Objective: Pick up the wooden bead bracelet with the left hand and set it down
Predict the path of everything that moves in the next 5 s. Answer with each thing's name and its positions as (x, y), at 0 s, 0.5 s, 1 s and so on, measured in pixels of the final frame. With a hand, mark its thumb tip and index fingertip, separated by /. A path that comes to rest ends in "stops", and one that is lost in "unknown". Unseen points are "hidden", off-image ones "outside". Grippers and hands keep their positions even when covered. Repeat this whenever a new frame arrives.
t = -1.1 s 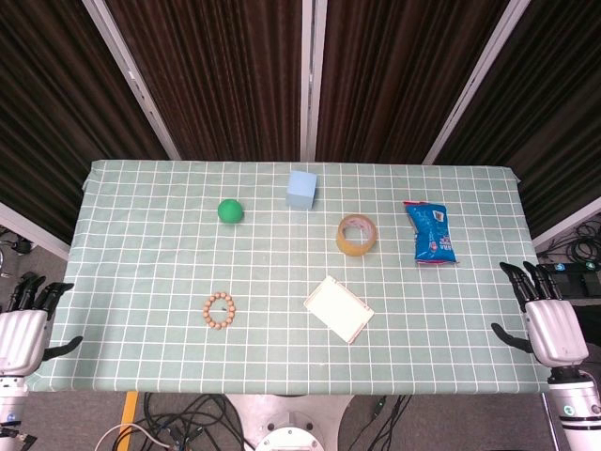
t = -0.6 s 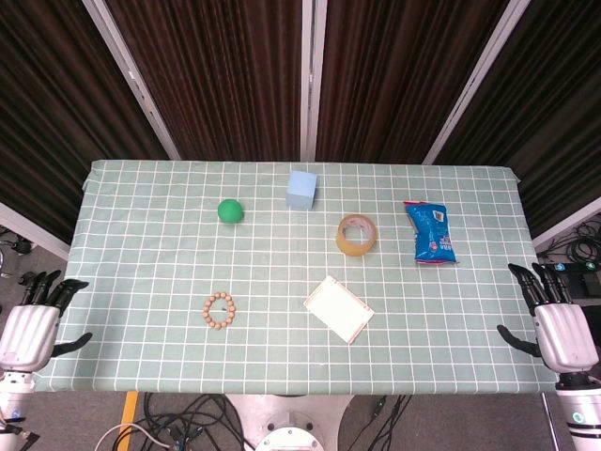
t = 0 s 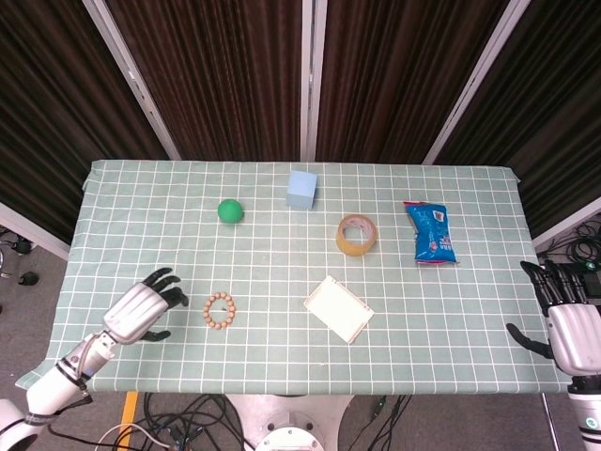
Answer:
wooden bead bracelet: (219, 310) (219, 310) (219, 310) (219, 310) (218, 309) (217, 298) (217, 287) (215, 278) (214, 274) (211, 277) (207, 280)
left robot hand: (170, 334)/(186, 304) (197, 337)/(211, 318) (209, 330)/(220, 318) (211, 325)/(220, 318) (212, 323)/(218, 317) (212, 307)/(213, 301) (210, 287)/(211, 287) (207, 271)/(216, 286) (207, 266)/(215, 283) (210, 273)/(210, 290) (209, 275)/(204, 294)
right robot hand: (507, 325)/(521, 262) (508, 325)/(523, 262) (509, 326)/(524, 263) (510, 326)/(526, 263) (512, 327)/(529, 264) (512, 327)/(530, 263) (512, 326)/(532, 262) (514, 328)/(535, 264) (518, 328)/(541, 264) stops

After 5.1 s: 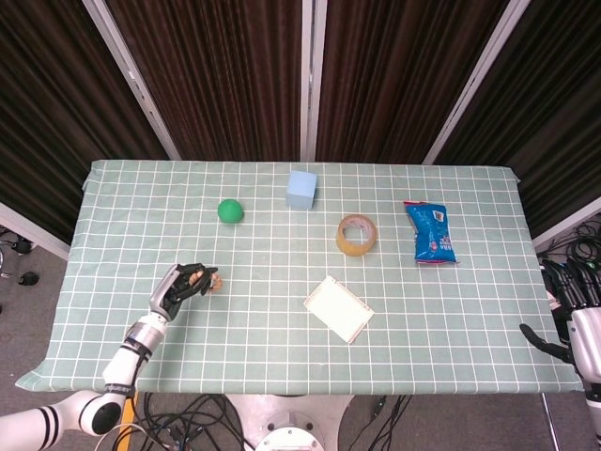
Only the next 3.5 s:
wooden bead bracelet: (206, 281) (214, 283) (215, 280) (218, 271) (212, 267) (207, 284) (218, 314) (218, 315)
left robot hand: (208, 274)/(203, 294) (207, 272)/(205, 296) (207, 268)/(211, 295) (209, 264)/(219, 290) (206, 269)/(218, 285) (209, 297)/(212, 283) (187, 310)/(184, 274) (116, 293)/(113, 254)
right robot hand: (520, 325)/(543, 260) (522, 327)/(545, 263) (523, 328)/(547, 263) (524, 328)/(547, 263) (522, 329)/(546, 263) (519, 329)/(542, 264) (517, 333)/(536, 268) (514, 339)/(526, 274)

